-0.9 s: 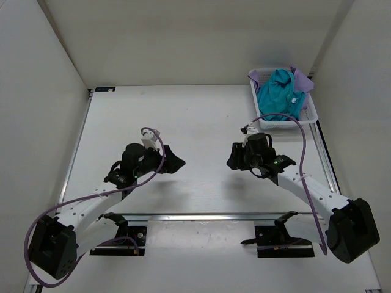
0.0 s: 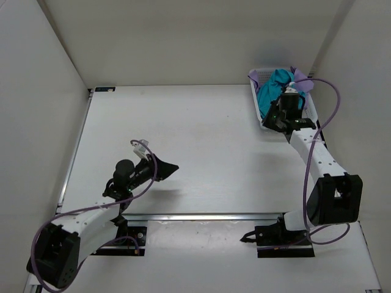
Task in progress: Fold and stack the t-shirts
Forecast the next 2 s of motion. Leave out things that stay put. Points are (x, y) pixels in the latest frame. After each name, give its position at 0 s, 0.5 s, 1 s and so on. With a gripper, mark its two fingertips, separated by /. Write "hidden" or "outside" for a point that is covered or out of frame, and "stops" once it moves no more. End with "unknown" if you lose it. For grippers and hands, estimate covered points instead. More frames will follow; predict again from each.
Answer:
robot's left gripper: (176, 166)/(178, 166) (169, 161)/(170, 161) (160, 161)/(164, 159) (165, 169)/(170, 168) (171, 161)/(176, 161)
robot's right gripper: (262, 121)/(264, 122) (283, 108)/(288, 110) (284, 99)/(290, 103) (283, 103)/(284, 104) (281, 50)/(283, 51)

